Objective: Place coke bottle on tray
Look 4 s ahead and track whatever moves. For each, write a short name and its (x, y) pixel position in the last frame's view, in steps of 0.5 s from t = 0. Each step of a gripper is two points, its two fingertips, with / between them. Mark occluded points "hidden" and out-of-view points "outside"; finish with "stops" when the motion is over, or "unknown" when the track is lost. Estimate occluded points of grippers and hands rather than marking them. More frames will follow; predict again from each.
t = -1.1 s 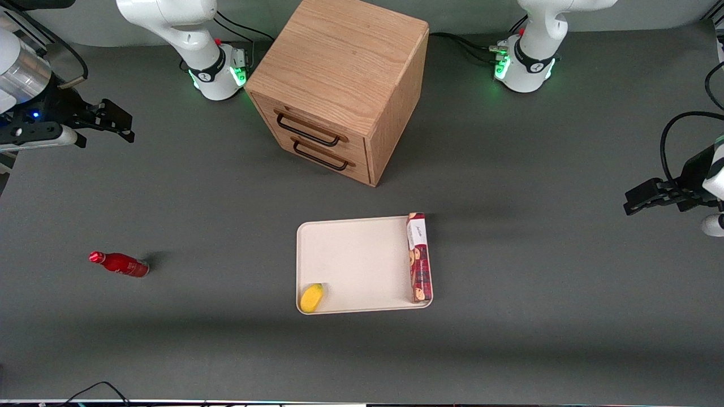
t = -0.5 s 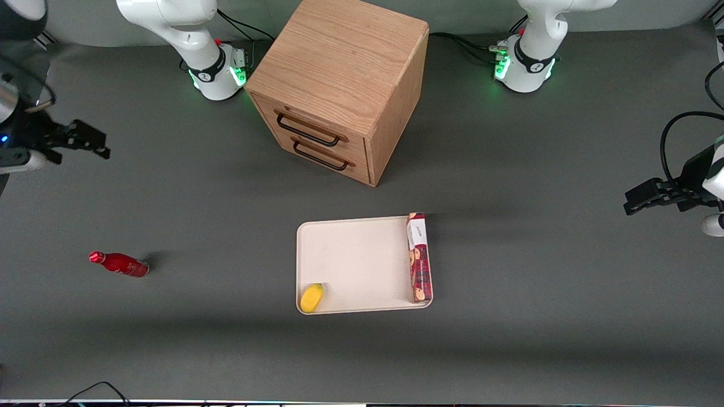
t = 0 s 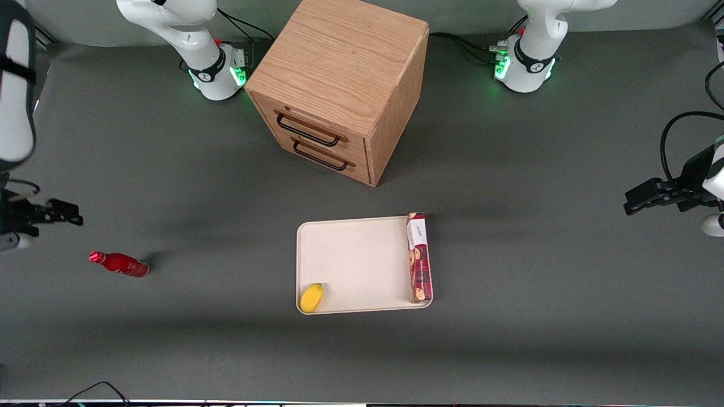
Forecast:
red coke bottle: (122, 265) (122, 265) (122, 265) (117, 262) (100, 219) (222, 198) (298, 219) (308, 234) (309, 236)
left gripper: (81, 224)/(78, 209) (101, 250)/(103, 237) (104, 259)/(107, 249) (98, 257)/(102, 248) (69, 213)/(74, 204) (202, 190)/(207, 182) (287, 213)/(293, 206) (301, 231)/(309, 223) (299, 230)/(311, 217)

